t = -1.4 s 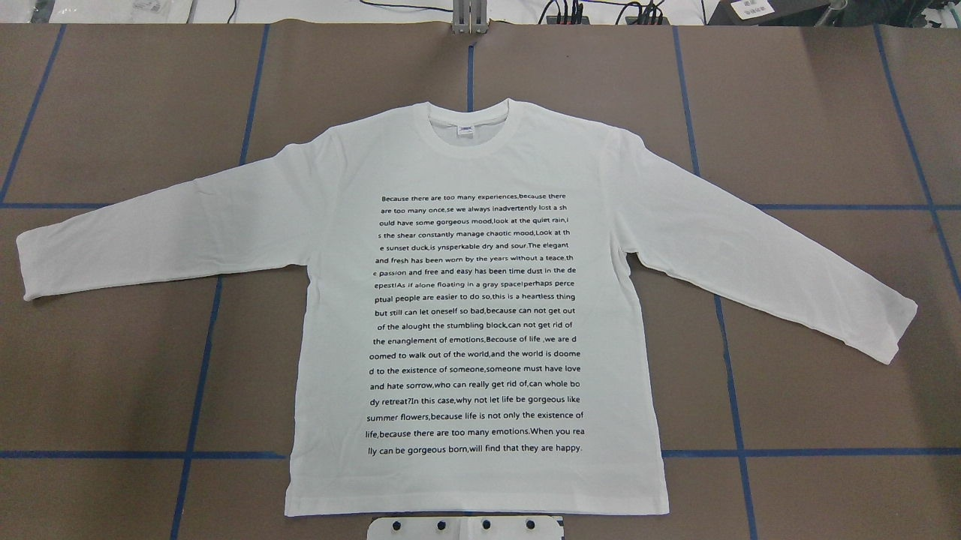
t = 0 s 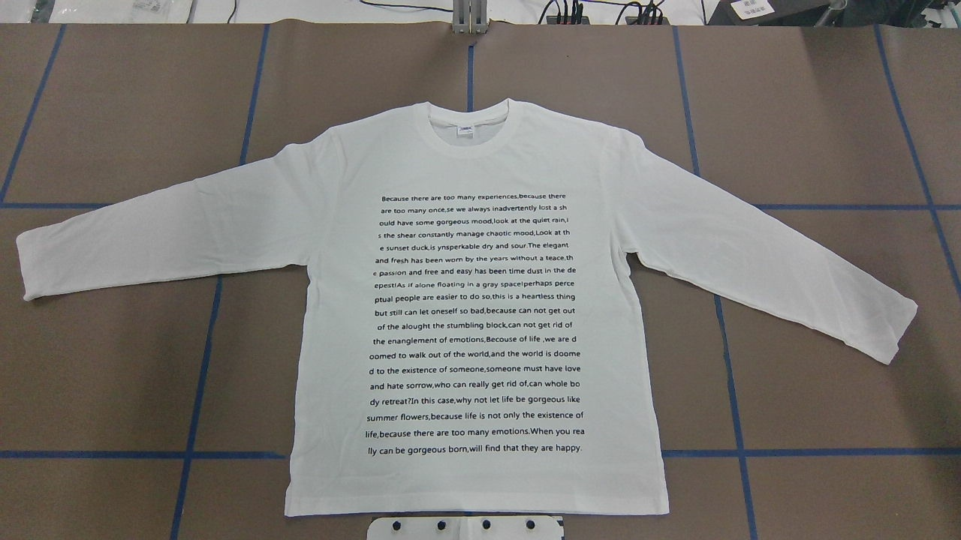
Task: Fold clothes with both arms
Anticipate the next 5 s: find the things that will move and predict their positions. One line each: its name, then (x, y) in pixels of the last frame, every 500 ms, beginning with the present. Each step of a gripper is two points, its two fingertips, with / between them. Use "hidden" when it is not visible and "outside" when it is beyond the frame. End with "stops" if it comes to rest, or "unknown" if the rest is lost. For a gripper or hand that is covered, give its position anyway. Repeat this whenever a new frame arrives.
robot's right gripper: outside outside (885, 223)/(937, 228) (902, 276)/(941, 281) (900, 295)/(934, 299) (894, 306)/(928, 308) (894, 313)/(925, 314) (891, 310)/(907, 311) (881, 293)/(881, 293) (844, 231)/(844, 231) (740, 138)/(740, 138)

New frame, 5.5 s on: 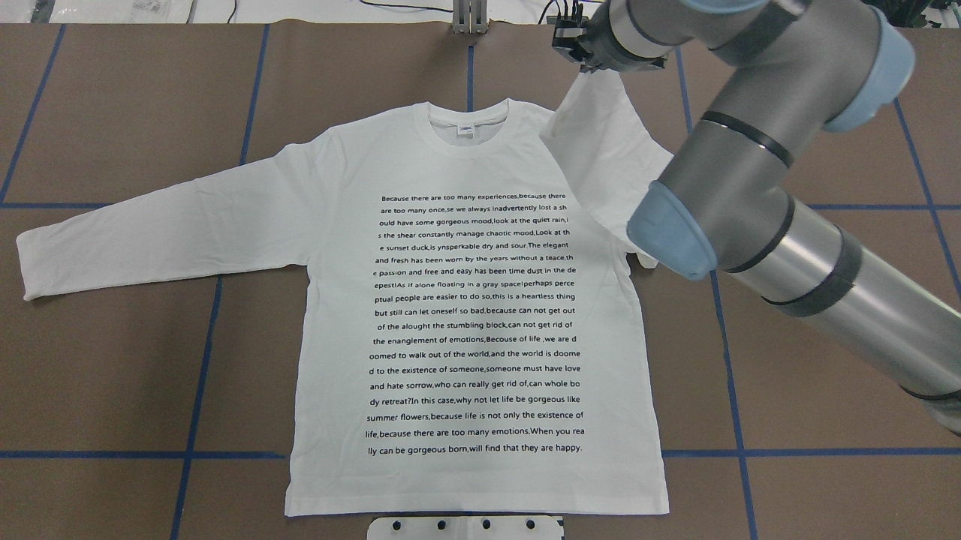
robot's left gripper: outside outside outside outside outside outside outside outside/(10, 224) outside/(39, 284) (8, 269)/(52, 293) (24, 279)/(51, 295)
robot's right gripper: (586, 67)/(587, 68) (434, 79)/(434, 80) (368, 141)/(368, 141) (328, 163)/(329, 163) (310, 168)/(324, 170) (309, 142)/(366, 151) (422, 80)/(485, 90) (603, 82)/(669, 80) (661, 88)/(727, 82) stops

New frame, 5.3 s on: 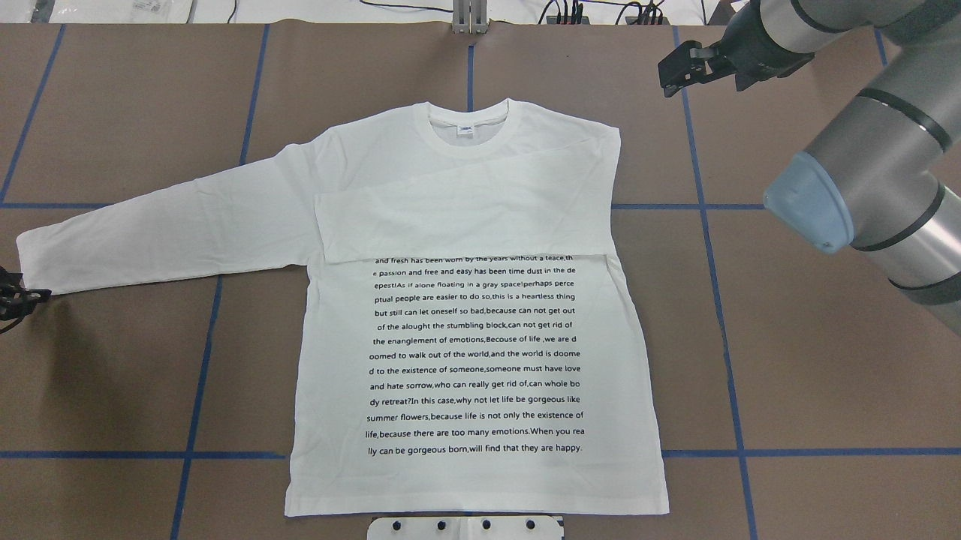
white long-sleeve printed shirt: (437, 301) (437, 301) (437, 301) (442, 302) (450, 303) (459, 304) (467, 305) (470, 309) stops
robot's left gripper: (22, 281)/(49, 297) (21, 285)/(45, 300) (40, 288)/(40, 289) (69, 247)/(69, 248) (139, 145)/(139, 146) (260, 77)/(261, 77) (407, 106)/(408, 106) (514, 216)/(514, 216) (539, 274)/(540, 275) (531, 272)/(559, 277) (420, 205)/(473, 223)
robot's right gripper: (667, 91)/(733, 85) (667, 90)/(733, 84) (667, 89)/(733, 84) (666, 89)/(732, 84) (666, 90)/(732, 85) (666, 89)/(732, 85) (667, 88)/(733, 84) (670, 90)/(736, 88) (674, 93)/(740, 91) (671, 96)/(737, 94) (626, 116)/(691, 117)

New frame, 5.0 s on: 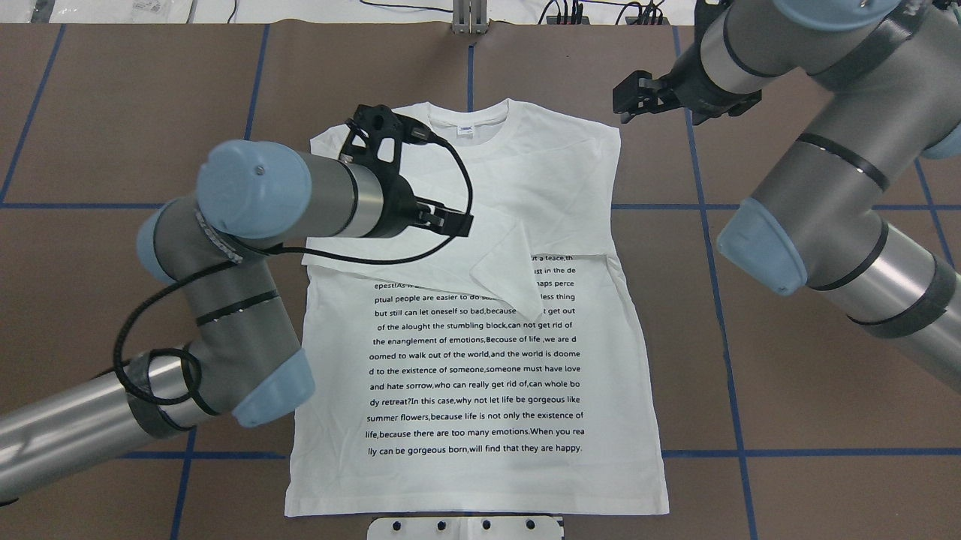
robot's left gripper: (412, 199)/(465, 218) (270, 117)/(316, 149) (215, 99)/(259, 135) stops
robot's right gripper: (621, 118)/(686, 119) (528, 165)/(589, 163) (472, 226)/(527, 217) (459, 248)/(504, 240) (459, 257)/(497, 250) (464, 261)/(493, 256) (467, 269)/(495, 263) (475, 272)/(482, 271) (487, 264)/(487, 264) (496, 254)/(496, 254) (560, 254)/(560, 254)

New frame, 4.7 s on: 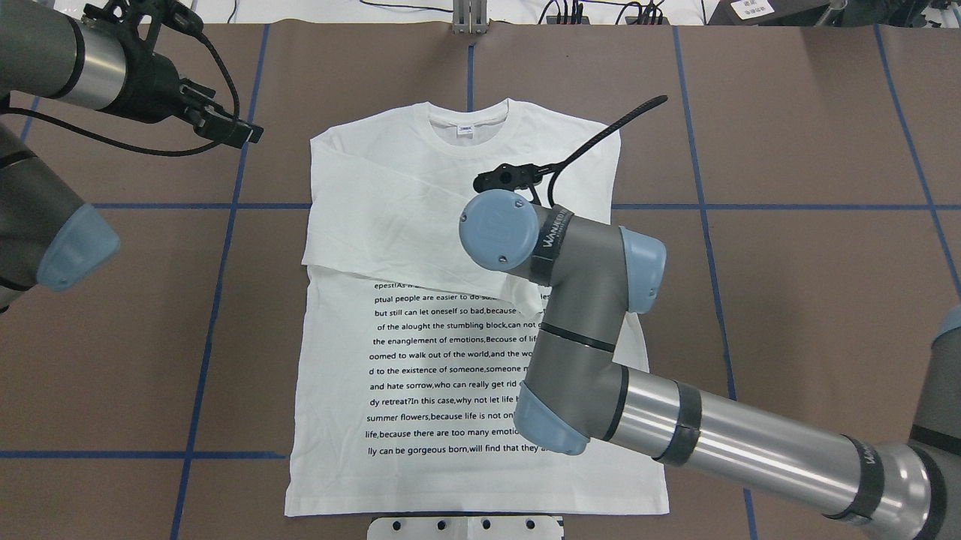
robot's left gripper: (215, 99)/(259, 134) (215, 99)/(259, 134) (215, 100)/(259, 135) (217, 104)/(262, 136) (254, 206)/(307, 222) (268, 361)/(325, 368) (251, 466)/(314, 469) (273, 493)/(329, 496) (289, 495)/(321, 497) (296, 495)/(311, 496) (303, 493)/(304, 493)
robot's right gripper: (530, 256)/(530, 256) (577, 245)/(577, 245) (589, 238)/(592, 238) (569, 218)/(608, 212) (599, 252)/(666, 250) (609, 361)/(678, 365) (604, 394)/(672, 398) stops

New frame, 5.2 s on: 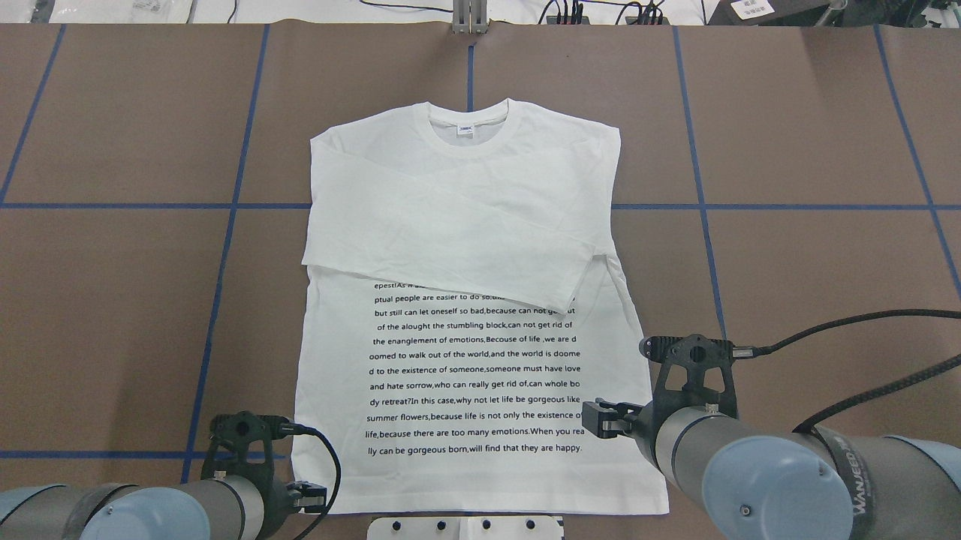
robot's right gripper: (600, 406)/(668, 410) (622, 441)/(684, 444) (630, 467)/(676, 469) (634, 476)/(672, 477) (638, 478)/(674, 478) (637, 482)/(671, 482) (638, 485)/(671, 485) (637, 485)/(671, 485) (636, 488)/(668, 488) (649, 489)/(653, 489) (646, 484)/(647, 484)

